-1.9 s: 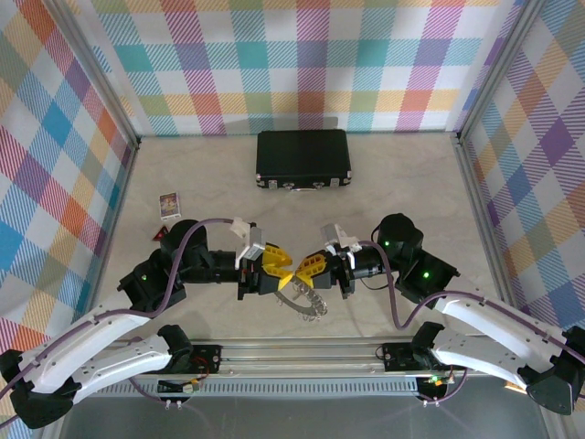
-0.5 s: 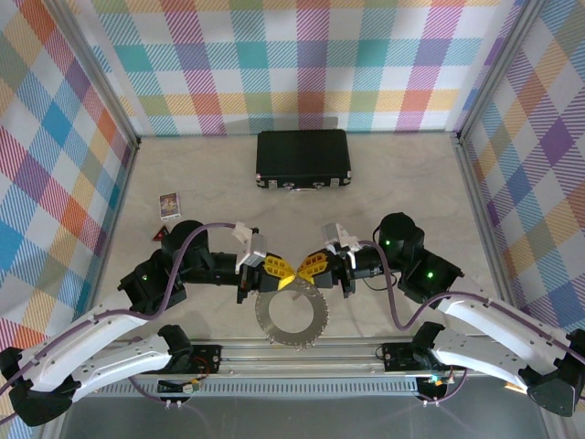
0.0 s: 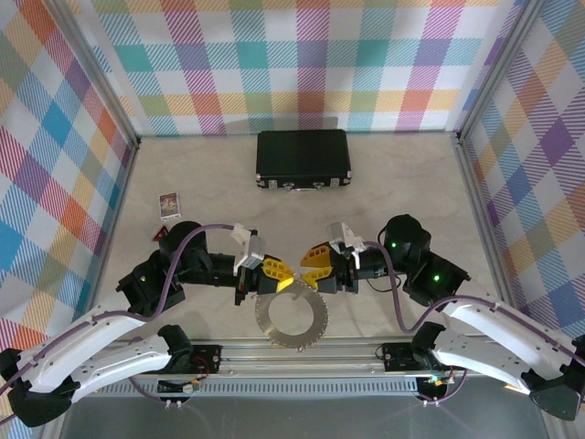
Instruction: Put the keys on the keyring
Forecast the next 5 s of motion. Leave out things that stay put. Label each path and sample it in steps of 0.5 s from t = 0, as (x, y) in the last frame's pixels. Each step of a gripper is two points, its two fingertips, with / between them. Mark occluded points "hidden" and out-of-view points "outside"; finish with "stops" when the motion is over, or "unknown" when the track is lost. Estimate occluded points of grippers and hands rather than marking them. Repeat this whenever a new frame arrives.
metal ring disc with keyrings: (292, 314) (291, 314) (292, 298) (292, 296) (292, 294) (292, 293) (293, 294) (294, 302) (292, 301) (290, 298) (288, 293)
robot's right gripper: (303, 279)/(301, 266) (303, 281)/(301, 270) (314, 287)/(313, 266) (325, 291)/(324, 273) (320, 286)/(321, 273) (315, 284)/(316, 273) (316, 279)/(316, 273) (314, 276)/(315, 274) (313, 278)/(313, 275) (309, 279)/(309, 278) (307, 281)/(307, 277)

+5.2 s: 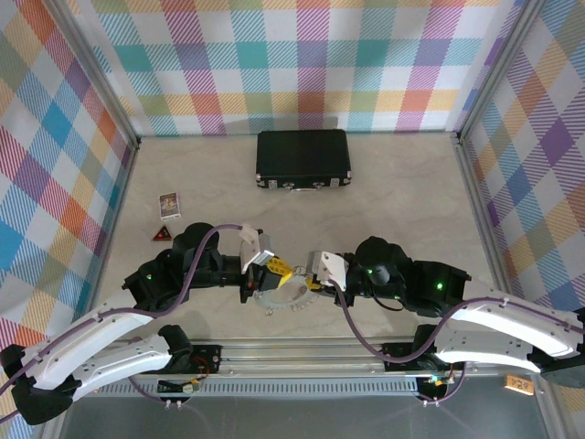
metal ring disc with keyrings: (287, 292) (286, 290) (289, 297) (295, 313) stops
robot's left gripper: (291, 271)/(291, 272) (291, 271)/(291, 271) (291, 272)/(291, 272) (290, 266)/(290, 266) (285, 281)/(289, 285) (302, 295)/(304, 296) (317, 294)/(319, 297) (320, 301)/(322, 302) (321, 302)/(324, 306) (319, 297)/(323, 303) (316, 296)/(320, 302)
robot's right gripper: (307, 281)/(308, 274) (309, 278)/(310, 276) (317, 284)/(319, 272) (312, 279)/(321, 255) (323, 276)/(341, 266) (331, 293)/(348, 295) (338, 285)/(354, 290) (359, 272)/(376, 281) (365, 269)/(383, 279) stops

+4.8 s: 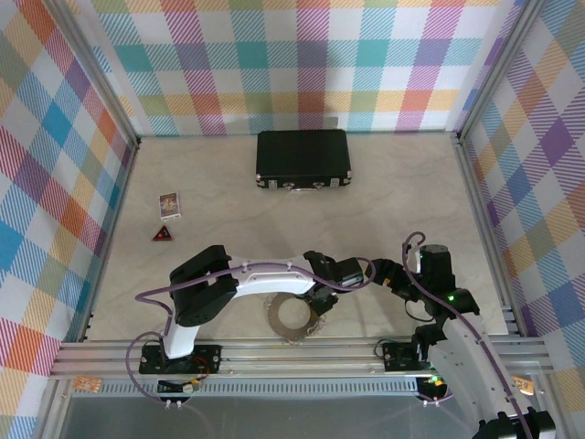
metal ring disc with keyrings: (294, 314) (294, 314) (296, 313) (302, 301) (312, 282) (318, 277) (316, 278) (317, 277) (322, 274) (318, 269) (323, 270)
robot's left gripper: (316, 296)/(320, 302) (317, 296)/(320, 300) (320, 296)/(320, 296) (311, 280)/(311, 280) (302, 264)/(302, 264) (305, 266)/(305, 266) (308, 263)/(308, 263) (318, 257)/(318, 258) (320, 255)/(320, 255) stops
robot's right gripper: (367, 269)/(384, 278) (367, 268)/(385, 277) (368, 267)/(385, 276) (365, 264)/(377, 266) (361, 253)/(365, 243) (336, 269)/(336, 260) (328, 270)/(327, 265) (326, 269)/(326, 262) (324, 267)/(324, 263) stops

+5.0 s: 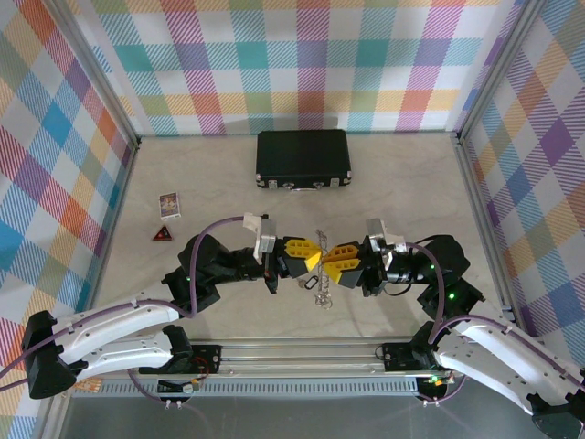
metal ring disc with keyrings: (323, 270) (324, 281) (323, 283) (322, 286) (325, 286) (324, 284) (317, 281) (321, 278) stops
robot's left gripper: (322, 254)/(322, 254) (325, 257)/(325, 257) (325, 258)/(325, 259) (325, 260)/(325, 260) (323, 262)/(323, 262) (323, 260)/(323, 260) (317, 262)/(317, 265) (304, 253)/(306, 262) (312, 256)/(316, 265) (318, 259)/(319, 261) (322, 261)/(322, 261)
robot's right gripper: (323, 265)/(323, 259) (323, 261)/(323, 260) (331, 268)/(331, 255) (330, 264)/(331, 248) (327, 262)/(328, 249) (324, 262)/(324, 262) (322, 265)/(322, 264) (322, 257)/(322, 257) (323, 263)/(323, 263) stops

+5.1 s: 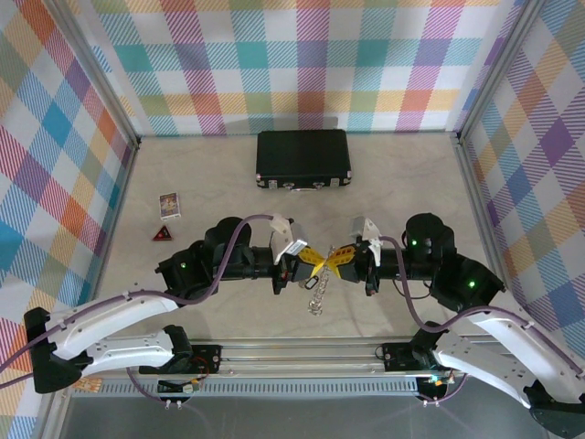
metal ring disc with keyrings: (323, 281) (321, 273) (323, 272) (323, 271) (323, 271) (325, 270) (326, 269) (324, 271) (324, 271) (322, 271) (320, 274)
robot's right gripper: (328, 263)/(328, 263) (334, 272)/(337, 255) (331, 270)/(331, 262) (329, 264)/(329, 258) (327, 260)/(327, 256) (327, 264)/(326, 250) (330, 265)/(329, 249) (331, 260)/(331, 247) (326, 257)/(325, 248) (324, 255)/(324, 252) (324, 255)/(324, 255)

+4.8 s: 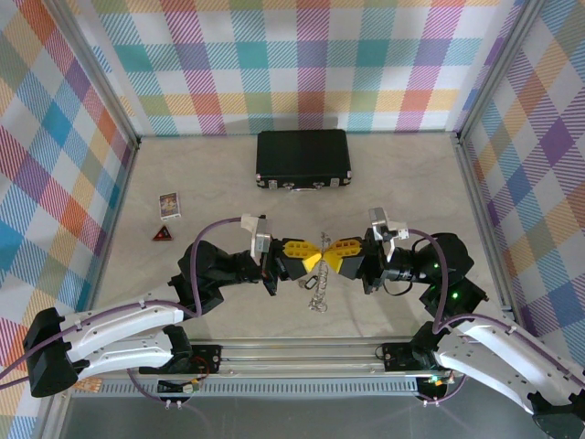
metal ring disc with keyrings: (321, 273) (320, 277) (319, 274) (318, 278) (317, 282) (315, 286) (314, 286) (314, 286) (312, 289) (312, 283) (309, 283)
robot's left gripper: (320, 254)/(320, 254) (317, 256)/(318, 263) (306, 248)/(308, 255) (306, 260)/(309, 266) (300, 255)/(303, 262) (304, 263)/(307, 272) (309, 264)/(310, 272) (312, 270)/(312, 270) (310, 267)/(310, 267) (308, 262)/(308, 262) (306, 263)/(306, 263)
robot's right gripper: (324, 255)/(324, 255) (323, 259)/(323, 259) (321, 259)/(321, 258) (318, 262)/(318, 262) (318, 264)/(318, 264) (318, 270)/(318, 270) (316, 271)/(316, 271) (316, 273)/(316, 272) (321, 280)/(321, 260) (327, 282)/(326, 275) (328, 284)/(327, 274)

